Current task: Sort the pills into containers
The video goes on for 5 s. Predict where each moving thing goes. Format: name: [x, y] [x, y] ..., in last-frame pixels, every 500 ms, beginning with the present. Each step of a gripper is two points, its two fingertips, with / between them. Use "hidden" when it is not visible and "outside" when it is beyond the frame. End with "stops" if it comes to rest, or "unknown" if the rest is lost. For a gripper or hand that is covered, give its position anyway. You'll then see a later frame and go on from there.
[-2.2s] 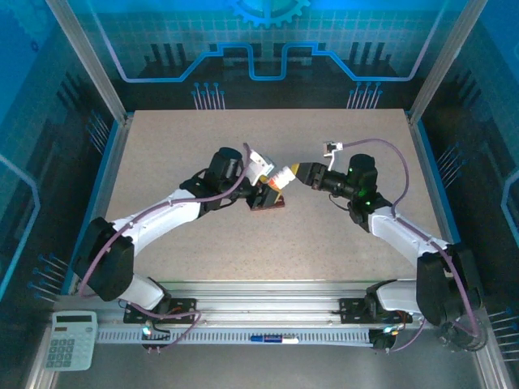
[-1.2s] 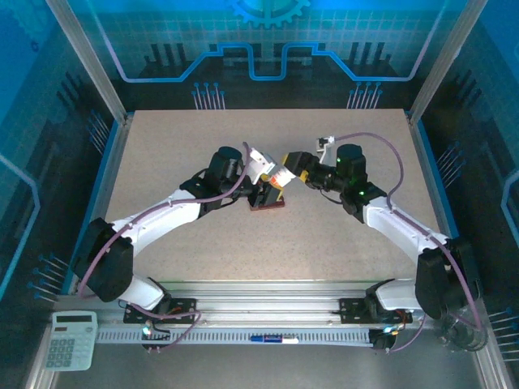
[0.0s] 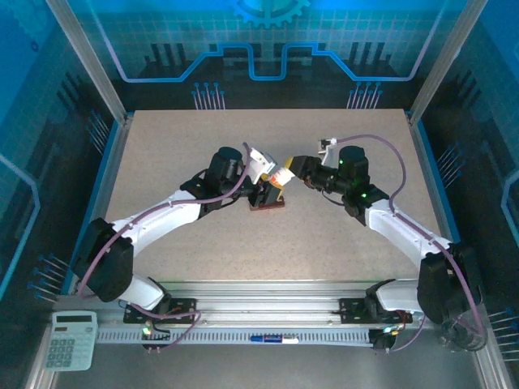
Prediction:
white pill bottle with orange label: [281, 178] [279, 178] [278, 176] [275, 173] [273, 174] [263, 181] [255, 189] [248, 198] [246, 204] stops
white bottle cap: [290, 170] [307, 172] hidden hidden hidden [332, 224] stops
robot's left gripper: [275, 181]/[282, 190] [275, 182]/[282, 190] [270, 180]/[278, 188] [270, 177]/[277, 185] [268, 178]/[276, 186] [259, 185]/[268, 193] [247, 197]/[256, 203] [240, 204]/[250, 209] [239, 214]/[248, 218] stops
robot's right gripper: [287, 163]/[291, 168] [305, 157]/[310, 159] [324, 199]/[333, 202] [332, 216]/[341, 219] [326, 217]/[343, 222] [310, 191]/[328, 194] [286, 185]/[302, 185] [275, 195]/[291, 192] [275, 197]/[291, 194] stops

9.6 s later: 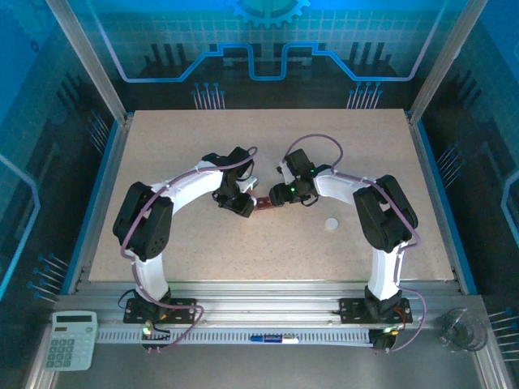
white pill bottle with orange label: [247, 199] [247, 199] [247, 200] [247, 201] [247, 202] [247, 202] [250, 199] [252, 186] [256, 166] [265, 151] [269, 155]
robot's left gripper: [236, 211]/[246, 215] [236, 210]/[246, 214] [236, 210]/[246, 215] [236, 212]/[246, 216] [238, 212]/[247, 216] [238, 212]/[248, 216] [241, 210]/[250, 214] [246, 194]/[255, 199] [252, 168]/[260, 175] [264, 150]/[272, 160] [269, 155]/[276, 166]
robot's right gripper: [274, 200]/[289, 197] [274, 200]/[289, 197] [273, 200]/[288, 197] [273, 200]/[288, 197] [273, 200]/[288, 197] [273, 200]/[288, 197] [272, 200]/[288, 198] [275, 186]/[291, 185] [304, 195]/[322, 195] [323, 212]/[342, 213] [324, 218]/[343, 218]

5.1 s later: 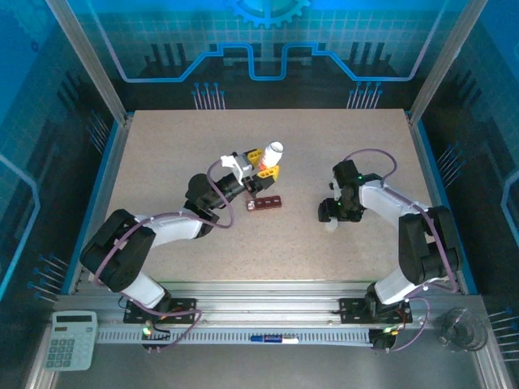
white pill bottle with orange label: [270, 157] [274, 170] [276, 172] [276, 172] [277, 173] [277, 173] [277, 173] [278, 175] [284, 180] [295, 183] [298, 184]
white bottle cap: [332, 224] [332, 224] [332, 224] [331, 224] [330, 224] [328, 224] [328, 224] [326, 217] [323, 188] [323, 170] [315, 173]
robot's left gripper: [270, 156]/[277, 167] [273, 167]/[280, 179] [275, 170]/[281, 182] [274, 170]/[281, 181] [275, 171]/[282, 182] [275, 172]/[282, 183] [275, 172]/[282, 183] [276, 173]/[283, 184] [282, 180]/[288, 191] [293, 182]/[298, 193] [296, 183]/[300, 194]
robot's right gripper: [324, 219]/[343, 219] [322, 220]/[340, 219] [321, 222]/[338, 221] [322, 223]/[337, 222] [324, 223]/[334, 222] [320, 223]/[335, 221] [320, 225]/[334, 223] [321, 224]/[331, 222] [319, 183]/[329, 183] [320, 167]/[328, 168] [312, 169]/[319, 170]

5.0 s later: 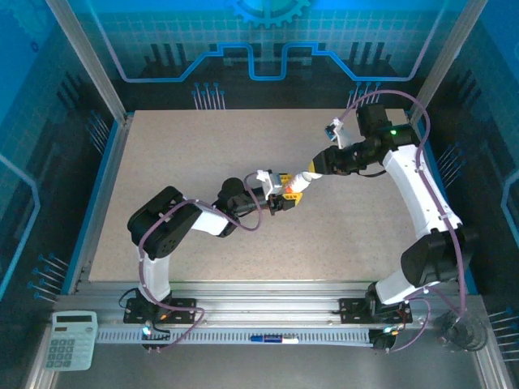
white bottle cap: [315, 173] [311, 176] [311, 178] [312, 180] [312, 181] [310, 181] [309, 182] [308, 183] [306, 183] [303, 180] [304, 177]
robot's right gripper: [312, 170]/[318, 170] [307, 174]/[313, 174] [307, 176]/[313, 176] [307, 177]/[314, 177] [309, 180]/[316, 180] [307, 179]/[313, 179] [305, 178]/[311, 179] [304, 181]/[310, 181] [301, 183]/[307, 184] [299, 179]/[305, 182] [294, 171]/[304, 176]

